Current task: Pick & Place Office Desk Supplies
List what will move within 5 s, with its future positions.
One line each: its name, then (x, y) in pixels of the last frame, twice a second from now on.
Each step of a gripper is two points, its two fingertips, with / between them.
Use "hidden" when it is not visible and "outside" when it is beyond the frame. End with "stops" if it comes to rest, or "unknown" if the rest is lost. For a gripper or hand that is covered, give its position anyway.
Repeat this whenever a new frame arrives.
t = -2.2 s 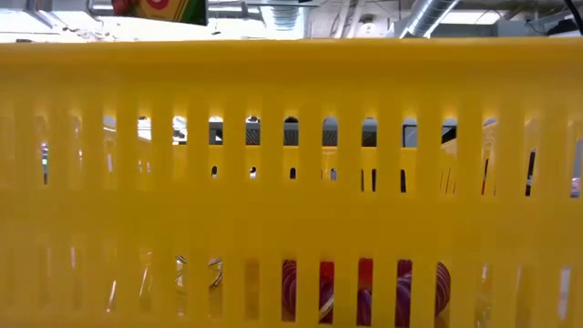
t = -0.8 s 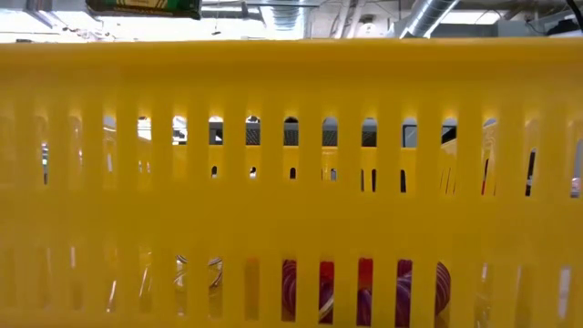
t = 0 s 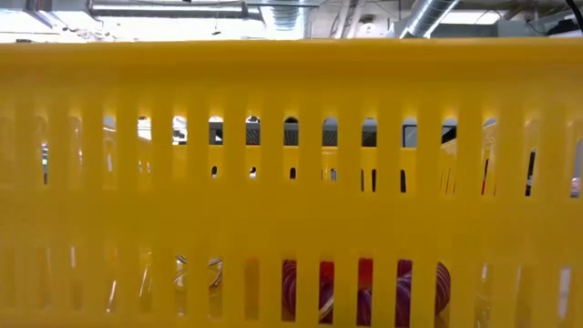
yellow and green crayon box: hidden hidden hidden hidden (134, 4) (134, 4) (131, 6) (129, 13) (138, 23) (133, 97) (153, 134)
left gripper: outside outside outside outside outside outside outside outside outside (114, 91)/(137, 82) (137, 129)/(159, 120)

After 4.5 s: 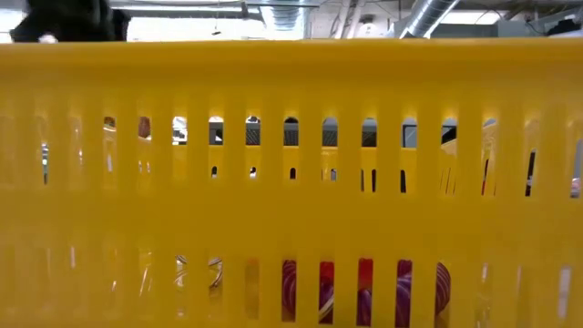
yellow and green crayon box: (133, 97) (153, 134) hidden hidden hidden hidden hidden hidden hidden hidden hidden
left gripper: (114, 91)/(137, 82) (137, 129)/(159, 120) (140, 152)/(167, 143) (138, 171)/(170, 162) (136, 184)/(173, 175) (132, 169)/(173, 159) (143, 123)/(184, 114) (148, 95)/(189, 86) (144, 92)/(182, 83) (127, 97)/(163, 87) (92, 119)/(130, 110)

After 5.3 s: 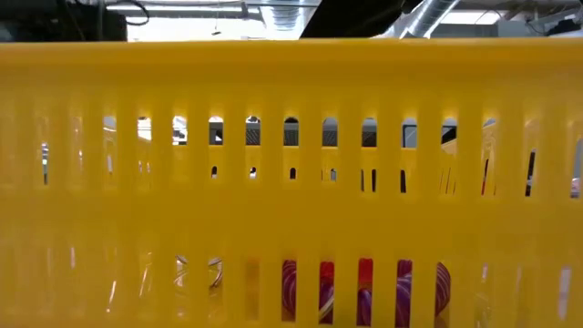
left gripper: (73, 141)/(114, 132) (82, 182)/(123, 173) (87, 196)/(128, 187) (90, 198)/(126, 190) (94, 199)/(124, 194) (97, 200)/(122, 196) (100, 200)/(119, 196) (109, 170)/(128, 166) (130, 97)/(148, 90) (156, 55)/(177, 46) (169, 52)/(191, 43)

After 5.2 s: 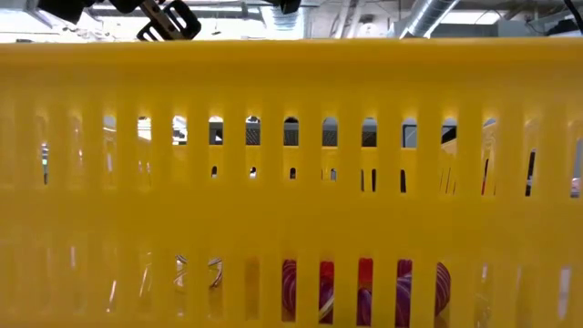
orange spiral coil keychain: hidden hidden hidden hidden hidden hidden hidden (244, 27) (263, 66) (284, 102) (298, 120)
left gripper: (170, 52)/(191, 42) (169, 51)/(190, 42) (170, 48)/(189, 40) (176, 44)/(189, 39) (186, 57)/(203, 51) (193, 43)/(206, 40) outside outside outside outside outside
right gripper: outside outside outside outside outside outside outside (255, 20)/(266, 29) (274, 44)/(287, 50) (291, 69)/(310, 74) (299, 87)/(325, 91)

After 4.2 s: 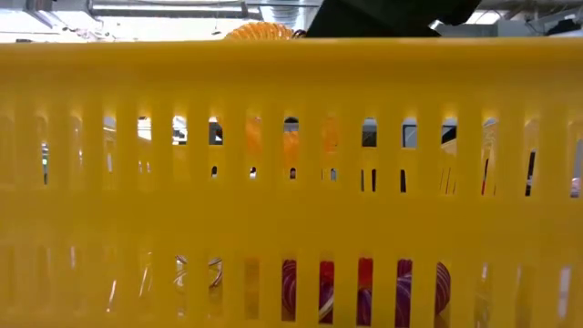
orange spiral coil keychain: (275, 91) (290, 109) (304, 127) (314, 145) (320, 163) (325, 178) stops
right gripper: (287, 59)/(301, 64) (295, 76)/(316, 81) (302, 93)/(331, 98) outside outside outside outside outside outside outside outside

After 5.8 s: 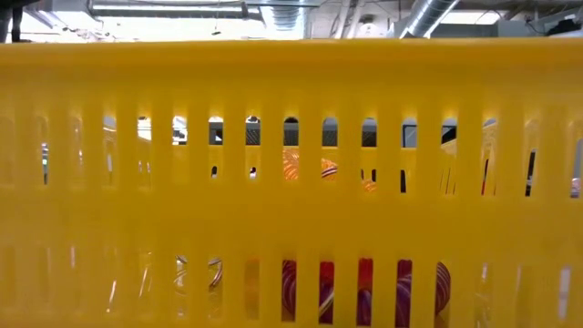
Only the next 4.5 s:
left gripper: outside outside outside (87, 87)/(107, 80) (110, 42)/(124, 41) (126, 15)/(137, 16) (134, 5)/(144, 5) (136, 2)/(145, 2) outside outside

